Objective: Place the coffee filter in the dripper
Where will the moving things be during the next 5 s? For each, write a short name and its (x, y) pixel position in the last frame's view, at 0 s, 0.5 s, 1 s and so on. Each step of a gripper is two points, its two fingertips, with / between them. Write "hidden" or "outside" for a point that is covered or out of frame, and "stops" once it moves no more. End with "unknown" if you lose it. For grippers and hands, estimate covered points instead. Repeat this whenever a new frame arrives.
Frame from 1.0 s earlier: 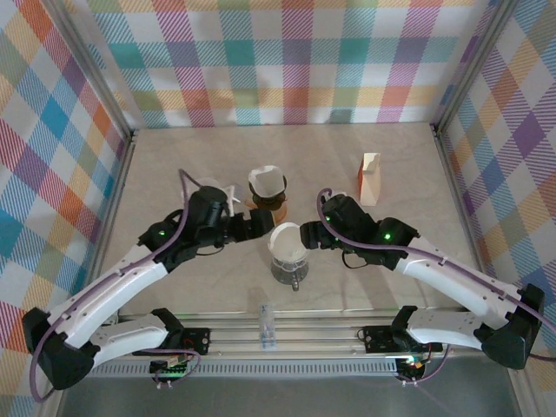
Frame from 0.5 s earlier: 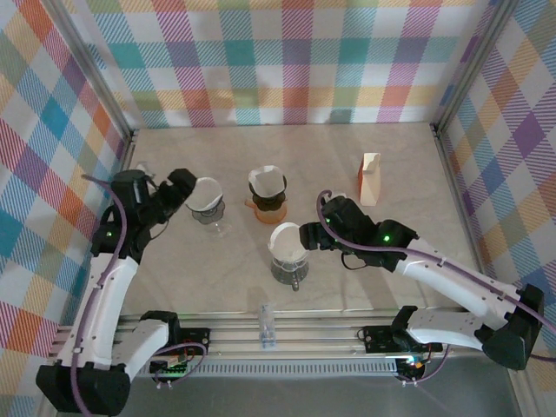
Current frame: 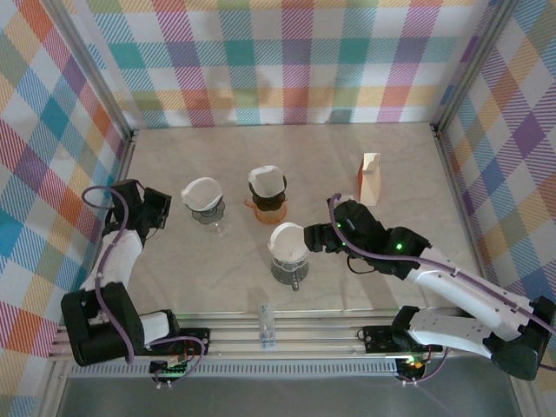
glass server with gray dripper and white filter: (207, 205) (207, 205) (209, 205) (225, 209) (242, 214) stops
robot's left gripper: (168, 200)/(169, 200) (190, 209)/(190, 209) (201, 215)/(201, 215) (216, 215)/(216, 215) (233, 222)/(233, 222) (210, 223)/(213, 217) (162, 221)/(182, 196) (146, 210)/(175, 197) (156, 212)/(185, 201) (169, 210)/(198, 204) (169, 208)/(198, 203)
robot's right gripper: (309, 232)/(337, 227) (310, 233)/(338, 228) (311, 233)/(339, 227) (312, 235)/(340, 229) (311, 235)/(340, 229) (313, 233)/(342, 228) (323, 228)/(357, 225) (334, 224)/(369, 222) (340, 227)/(375, 226) (346, 229)/(381, 228) (367, 203)/(399, 207)

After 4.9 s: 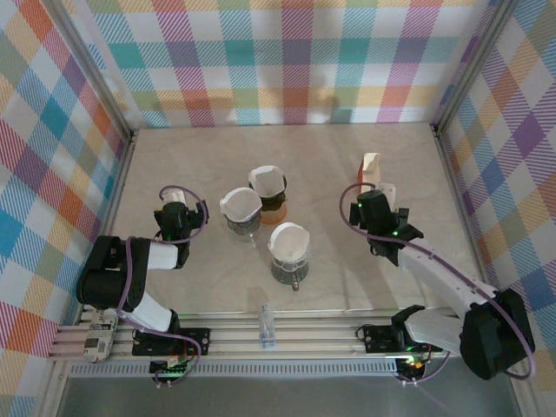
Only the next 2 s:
robot's right gripper: (361, 207)/(394, 211) (375, 203)/(406, 206) (372, 197)/(401, 199) stops

